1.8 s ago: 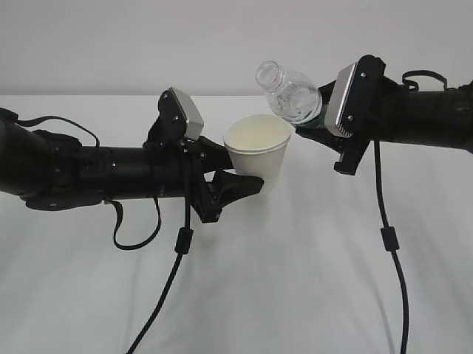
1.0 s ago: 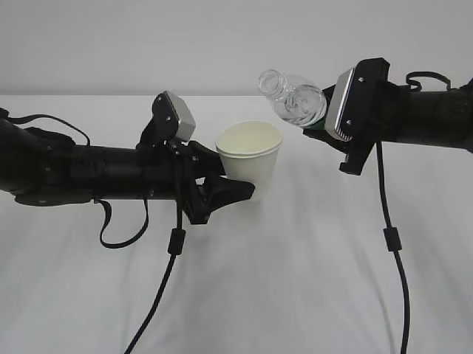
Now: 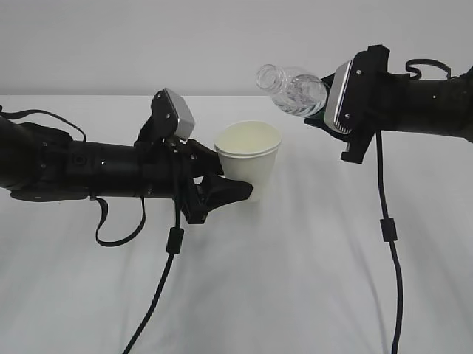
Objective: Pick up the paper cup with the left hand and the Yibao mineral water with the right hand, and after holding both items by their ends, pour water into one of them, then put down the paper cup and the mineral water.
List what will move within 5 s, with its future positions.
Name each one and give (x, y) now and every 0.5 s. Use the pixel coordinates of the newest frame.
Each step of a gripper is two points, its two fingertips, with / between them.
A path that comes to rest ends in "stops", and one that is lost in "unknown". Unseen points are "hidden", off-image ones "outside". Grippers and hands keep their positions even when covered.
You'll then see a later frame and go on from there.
white paper cup: (248, 159) (249, 160) (250, 161) (251, 161) (251, 162) (251, 164) (252, 170) stops
clear water bottle with green label: (304, 94) (304, 97) (304, 100) (304, 103) (304, 105) (304, 106) (305, 100) stops
robot's left gripper: (234, 169)/(245, 187) (236, 169)/(247, 187) (237, 171)/(248, 190) (238, 173)/(248, 191) (238, 173)/(248, 191) (238, 175)/(248, 193) (238, 179)/(248, 198) (233, 180)/(244, 199) (231, 178)/(242, 196) (234, 179)/(245, 196) (235, 180)/(245, 198)
robot's right gripper: (312, 120)/(319, 89) (313, 120)/(318, 88) (314, 120)/(318, 88) (315, 120)/(317, 88) (315, 120)/(316, 88) (316, 120)/(316, 88) (316, 113)/(315, 81) (316, 110)/(315, 78) stops

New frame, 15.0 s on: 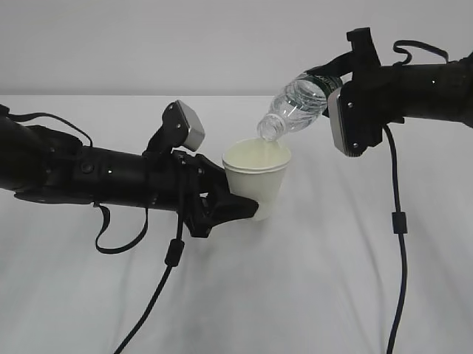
clear water bottle with green label: (306, 100) (306, 100) (306, 101) (306, 102) (306, 102) (306, 101) (306, 100) (307, 98) (307, 98) (306, 96) (305, 89)

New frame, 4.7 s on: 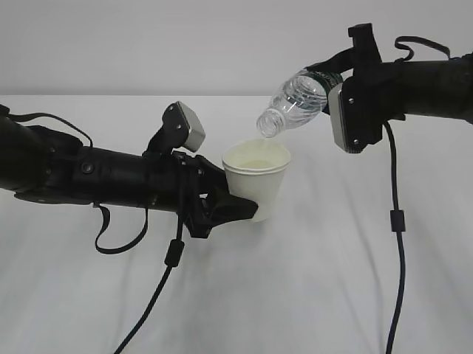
white paper cup: (256, 178) (248, 169) (228, 153) (194, 136) (181, 130) (179, 128) stops
clear water bottle with green label: (306, 95) (305, 83) (304, 69) (308, 54) (317, 47) (331, 47) (340, 64) (358, 81) (357, 102) (356, 110) (354, 117)
robot's left gripper: (239, 188)/(250, 205) (234, 183)/(246, 200) (211, 162)/(225, 176) (178, 147)/(192, 158) (171, 145)/(185, 154) (168, 141)/(183, 151) stops
robot's right gripper: (319, 102)/(314, 71) (313, 101)/(315, 68) (309, 100)/(319, 70) (309, 91)/(325, 66) (313, 85)/(332, 64) (322, 79)/(344, 64) (325, 98)/(348, 88) (342, 109)/(366, 103) (342, 130)/(365, 123) (337, 145)/(360, 139) (337, 151)/(359, 146)

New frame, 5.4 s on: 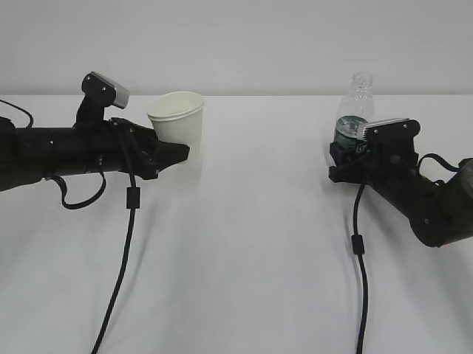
white paper cup: (177, 127) (178, 126) (178, 126) (178, 126) (177, 127) (172, 126) (162, 124) (162, 124) (161, 125) (153, 124) (134, 117)
robot's left gripper: (168, 140)/(182, 150) (169, 140)/(184, 149) (169, 140)/(184, 149) (169, 140)/(184, 149) (169, 141)/(183, 150) (161, 139)/(175, 148) (153, 137)/(168, 146) (153, 137)/(168, 146) (153, 137)/(168, 146) (142, 140)/(159, 147) (125, 133)/(142, 139)
robot's right gripper: (336, 151)/(361, 145) (330, 153)/(358, 146) (331, 155)/(361, 147) (344, 150)/(376, 140) (360, 129)/(395, 118) (384, 104)/(424, 91) (427, 91)/outside outside outside outside outside

